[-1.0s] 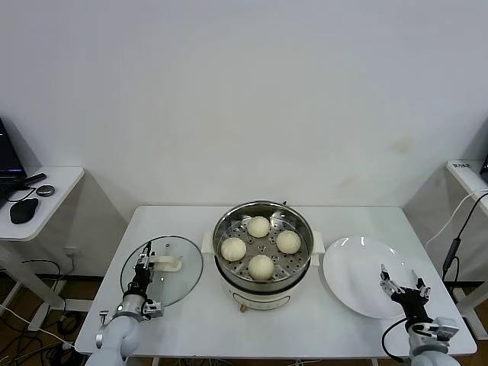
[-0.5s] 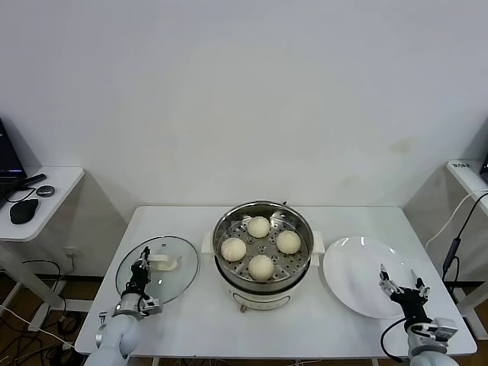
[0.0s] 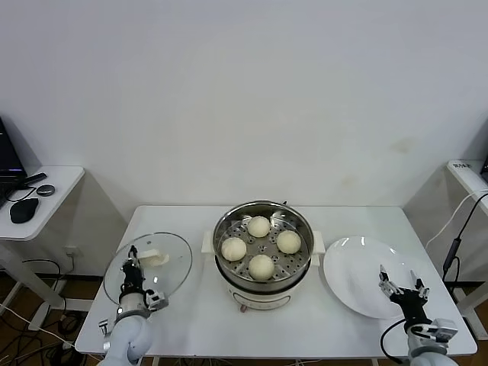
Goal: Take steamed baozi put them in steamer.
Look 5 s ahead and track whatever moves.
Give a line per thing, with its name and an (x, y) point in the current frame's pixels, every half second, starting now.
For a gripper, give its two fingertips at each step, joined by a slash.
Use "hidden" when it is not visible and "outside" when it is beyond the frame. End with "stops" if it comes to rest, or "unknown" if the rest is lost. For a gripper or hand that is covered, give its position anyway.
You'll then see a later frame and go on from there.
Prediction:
glass lid with white handle: (148, 269) (170, 253) (192, 237) (234, 232) (267, 234) (265, 238) (263, 241) stops
robot's left gripper: (137, 246)/(138, 248) (116, 231)/(118, 233) (149, 208)/(151, 210) (223, 197)/(224, 200) (254, 200)/(255, 203) (255, 204)/(256, 207) (253, 208)/(253, 211) (252, 211)/(253, 214) (253, 212)/(256, 223) (243, 216)/(257, 238) (178, 235)/(210, 252)
robot's right gripper: (416, 270)/(386, 264) (414, 274)/(385, 267) (415, 281)/(385, 274) (415, 290)/(385, 284) (409, 291)/(379, 285) (407, 292)/(377, 285) (404, 293)/(375, 286) (403, 294)/(374, 287) (400, 293)/(371, 287) (396, 291)/(366, 286) (380, 289)/(350, 289)

